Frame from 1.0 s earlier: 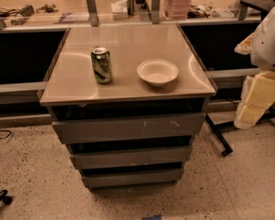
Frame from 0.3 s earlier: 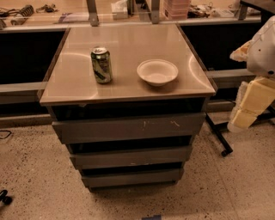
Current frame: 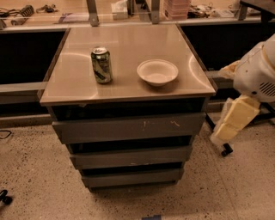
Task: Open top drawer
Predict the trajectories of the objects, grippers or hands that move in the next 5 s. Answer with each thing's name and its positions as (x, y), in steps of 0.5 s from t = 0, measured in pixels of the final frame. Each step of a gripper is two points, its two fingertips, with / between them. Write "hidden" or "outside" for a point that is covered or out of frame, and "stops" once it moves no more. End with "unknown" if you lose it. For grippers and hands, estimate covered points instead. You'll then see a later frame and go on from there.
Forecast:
robot gripper: (220, 73)/(215, 141) (192, 92)/(184, 154) (180, 99)/(175, 159) (176, 102)/(173, 161) (171, 104)/(171, 160) (165, 107)/(168, 160) (162, 107)/(165, 157) (160, 106)/(162, 154) (158, 107)/(160, 151) (157, 108)/(160, 152) (156, 110)/(161, 153)

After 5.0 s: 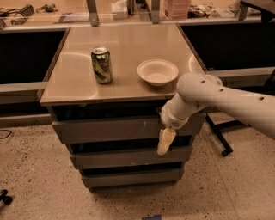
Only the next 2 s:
gray drawer: (129, 124) (129, 124) (129, 129) (129, 135) (130, 141)
robot gripper: (156, 110)/(161, 153) (156, 112)/(161, 156) (155, 118)/(162, 163) (155, 126)/(163, 173) (154, 134)/(165, 183)

